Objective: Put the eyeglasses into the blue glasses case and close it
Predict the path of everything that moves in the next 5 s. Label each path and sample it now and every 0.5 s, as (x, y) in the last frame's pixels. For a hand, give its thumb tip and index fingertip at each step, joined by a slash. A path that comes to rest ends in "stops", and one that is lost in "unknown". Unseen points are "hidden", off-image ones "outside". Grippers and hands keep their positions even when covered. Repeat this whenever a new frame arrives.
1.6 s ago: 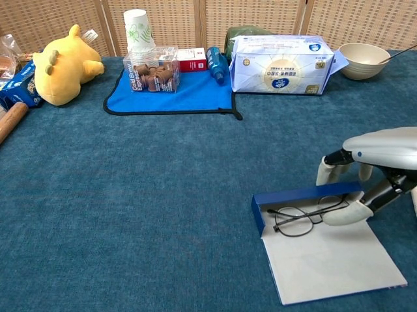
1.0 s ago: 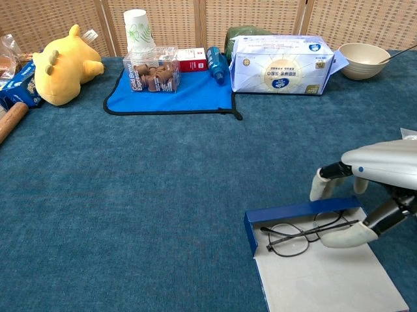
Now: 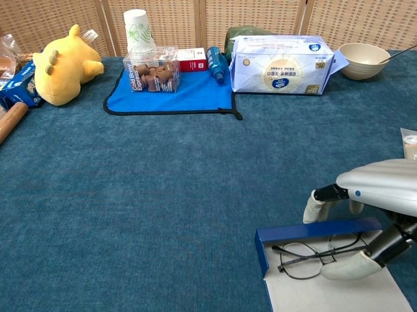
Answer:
five-fingered robot hand: (323, 272)/(308, 223) (312, 254)/(283, 186) (325, 245)/(284, 153) (372, 259)/(320, 148) (414, 298)/(352, 182) (416, 311)/(374, 213) (416, 311)/(394, 232) (416, 311)/(394, 246) (416, 311)/(377, 248) (406, 311)/(360, 243) (396, 311)/(349, 238)

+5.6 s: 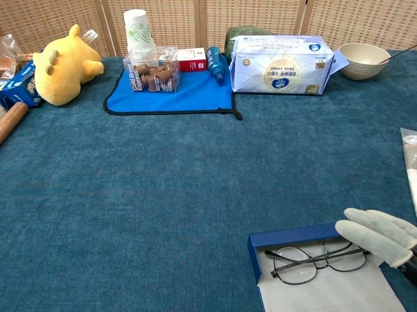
blue glasses case: (324, 274) (324, 274) (324, 274) (324, 274) (324, 274) (324, 274) (320, 272) (318, 272) (318, 271) (318, 269) (316, 263)
black-framed eyeglasses: (319, 260) (319, 260) (319, 260) (319, 260) (319, 260) (319, 260) (316, 258) (314, 258) (314, 257) (314, 257) (312, 255)
five-fingered robot hand: (384, 311)/(338, 226) (381, 311)/(319, 245) (388, 311)/(338, 244) (393, 311)/(345, 247) (399, 311)/(352, 252) (388, 311)/(341, 253) (375, 311)/(330, 240) (358, 311)/(315, 226) (349, 311)/(315, 268) (340, 311)/(333, 297) (332, 302)/(332, 291)

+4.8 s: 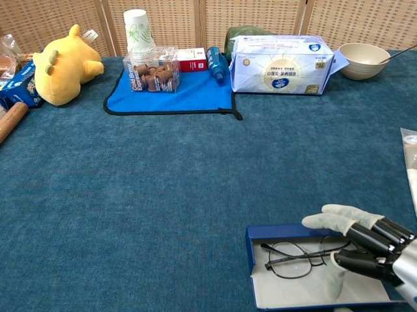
blue glasses case: (318, 267) (313, 256) (305, 242) (298, 233) (296, 230) (295, 231) (295, 231) (295, 231) (295, 231) (293, 229) (289, 215)
black-framed eyeglasses: (314, 257) (309, 250) (301, 241) hidden hidden hidden hidden hidden hidden hidden hidden
five-fingered robot hand: (334, 309)/(333, 297) (329, 292)/(330, 283) (321, 272)/(324, 264) (305, 247)/(295, 224) (298, 221)/(280, 194) (298, 210)/(276, 181) (301, 207)/(269, 163) (310, 229)/(254, 149) (314, 252)/(251, 179) (304, 250)/(251, 196) (296, 231)/(252, 189)

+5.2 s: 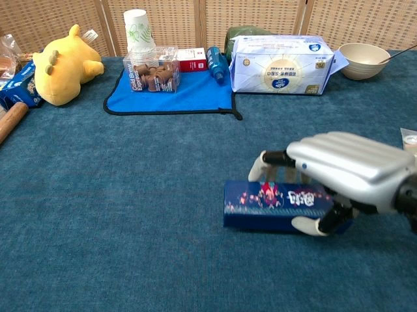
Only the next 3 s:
blue glasses case: (288, 207) (283, 152) (284, 161) stops
five-fingered robot hand: (294, 222)/(251, 180) (287, 163)/(253, 125) (293, 159)/(252, 101) (356, 121)/(320, 57) (416, 133)/(390, 60) outside outside

